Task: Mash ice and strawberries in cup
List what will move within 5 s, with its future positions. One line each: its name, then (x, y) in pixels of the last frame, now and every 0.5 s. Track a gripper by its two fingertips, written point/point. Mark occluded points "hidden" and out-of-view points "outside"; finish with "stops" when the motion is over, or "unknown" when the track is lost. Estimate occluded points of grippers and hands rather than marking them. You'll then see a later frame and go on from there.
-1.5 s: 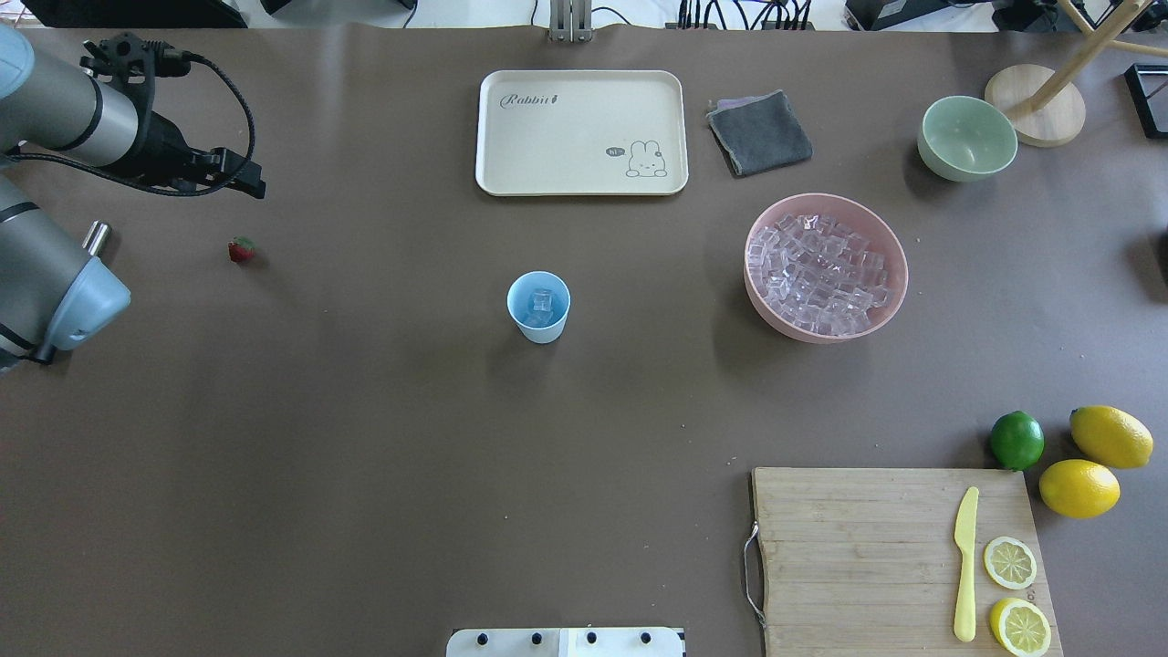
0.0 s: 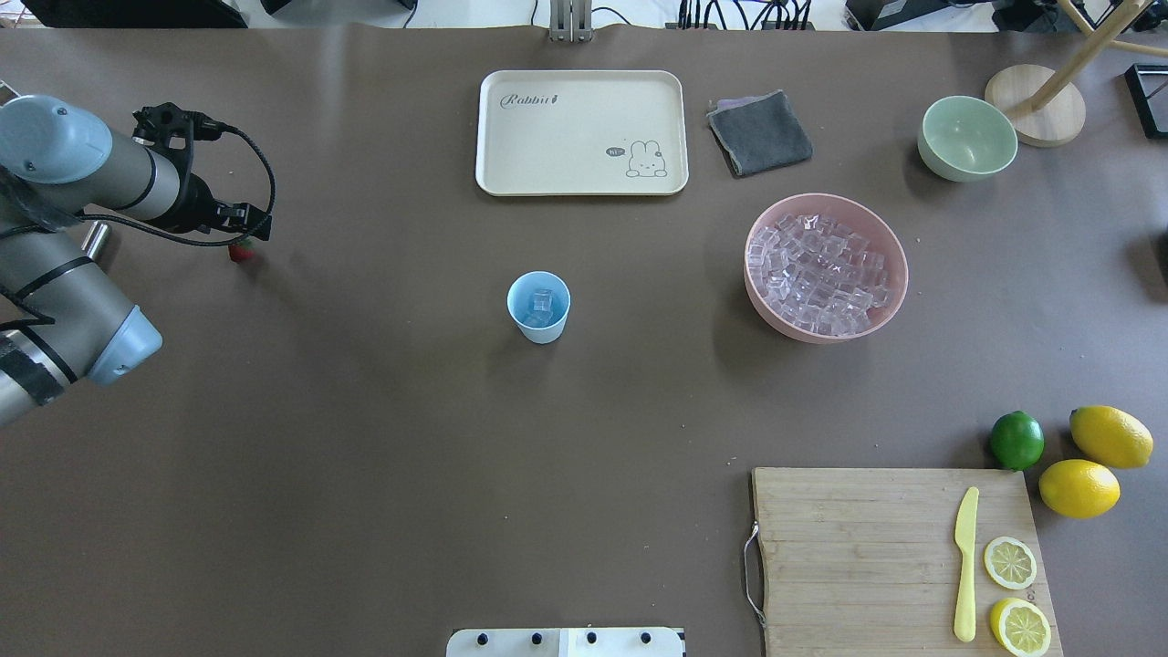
red strawberry: (241, 252) (241, 252) (241, 252) (284, 237) (339, 222) (419, 246) (543, 287) (538, 287) (539, 301) (548, 319) (548, 319)
robot's left gripper: (212, 226)/(266, 234) (221, 239)/(268, 246) (242, 245)/(263, 248) (259, 226)/(280, 229) (341, 215)/(364, 218) (463, 260)/(487, 262) (539, 279)/(564, 280) (527, 276)/(551, 279) (528, 286)/(558, 288) (474, 261)/(542, 265) (288, 178)/(356, 171)

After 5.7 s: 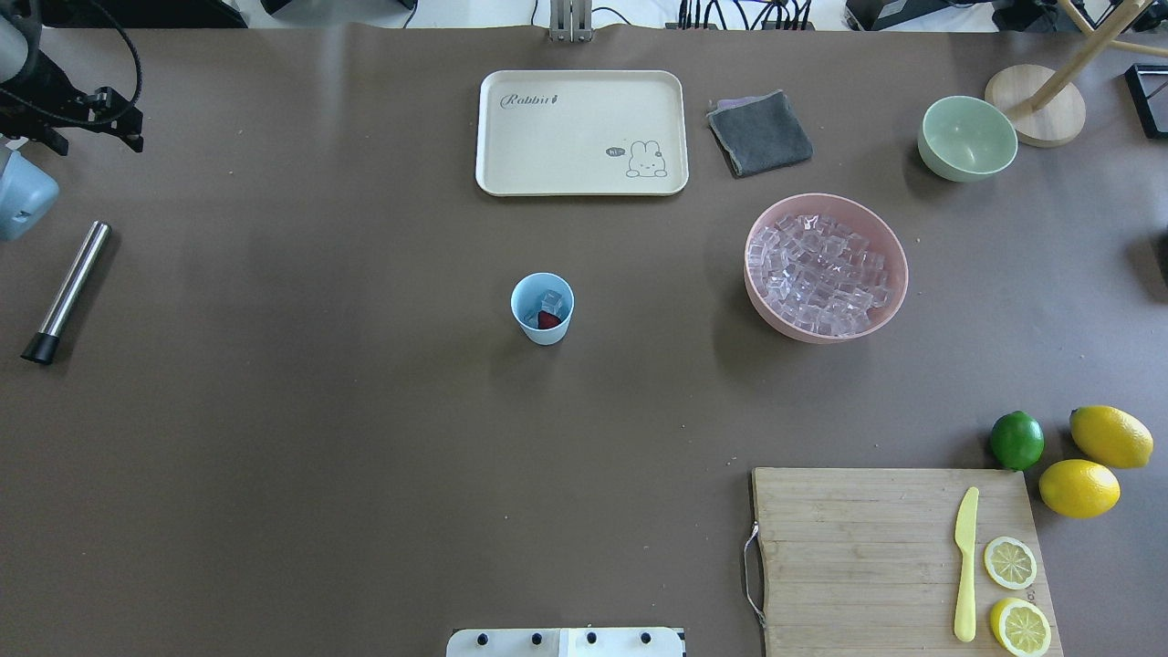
steel muddler with black tip: (68, 292) (68, 292) (68, 292) (68, 292) (68, 292) (74, 289) (97, 251) (190, 199) (328, 169) (467, 196) (501, 178)
robot's left gripper: (65, 148)/(135, 147) (21, 186)/(89, 191) (39, 222)/(103, 230) (56, 247)/(114, 256) (83, 253)/(111, 258) (91, 252)/(110, 255) (102, 212)/(122, 216) (184, 128)/(205, 129) (326, 118)/(348, 117) (454, 144)/(478, 143) (484, 123)/(509, 122)

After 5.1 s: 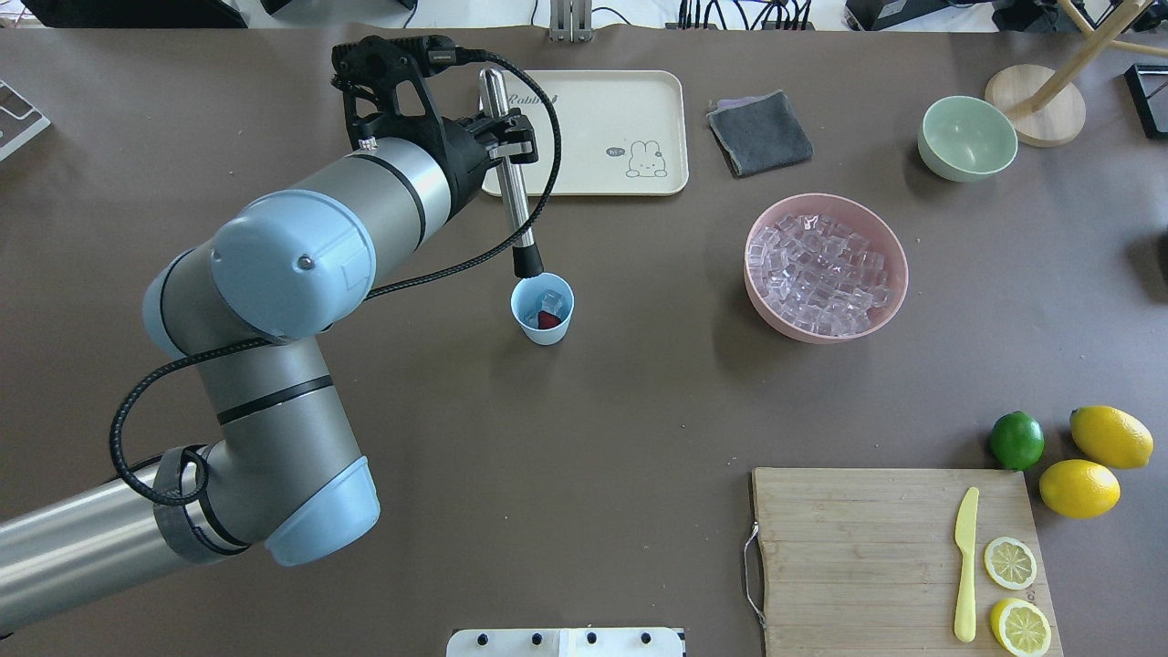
steel muddler with black tip: (509, 173) (518, 181) (528, 209) (534, 225) (535, 223) (537, 229) (538, 235) (515, 185) (490, 129) (331, 138) (170, 149)
robot's left gripper: (489, 120)/(514, 119) (502, 129)/(525, 129) (513, 156)/(535, 156) (520, 180)/(542, 180) (516, 143)/(540, 144) (512, 145)/(536, 147) (523, 180)/(545, 182) (532, 159)/(555, 160) (475, 76)/(498, 76) (316, 53)/(338, 52) (147, 92)/(168, 90)

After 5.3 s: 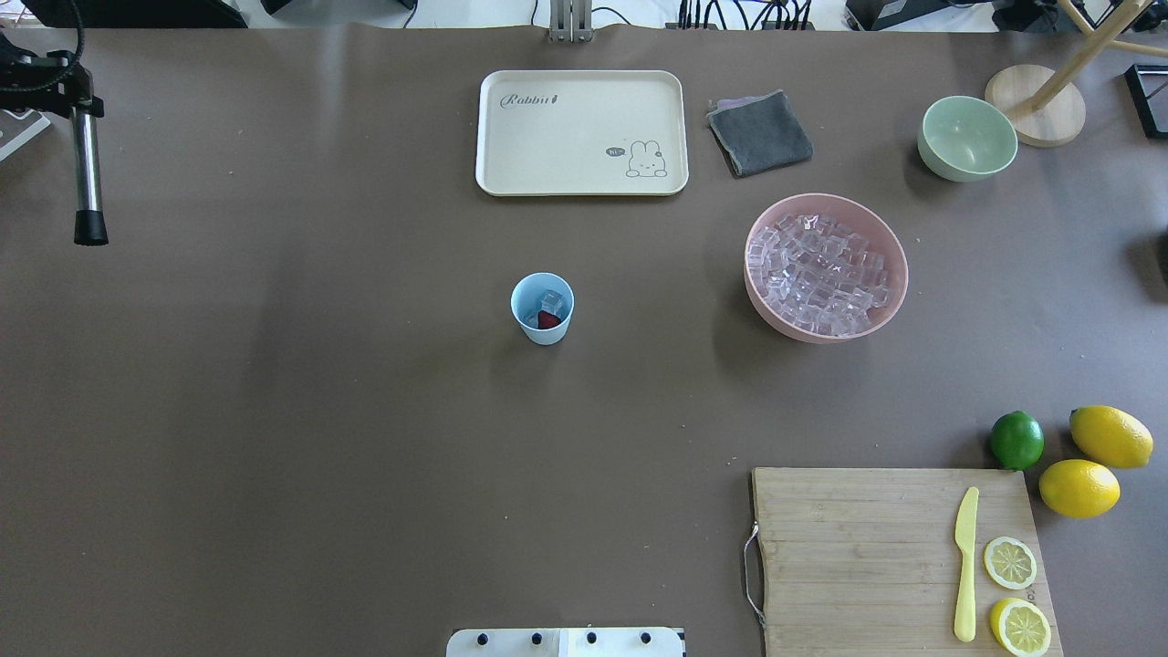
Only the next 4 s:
steel muddler with black tip: (86, 155) (36, 200) (23, 276) (36, 303) (49, 316) stops
robot's left gripper: (76, 115)/(97, 111) (28, 180)/(48, 180) (34, 233)/(54, 234) (40, 260)/(58, 262) (45, 253)/(86, 257) outside/(45, 138) outside outside outside

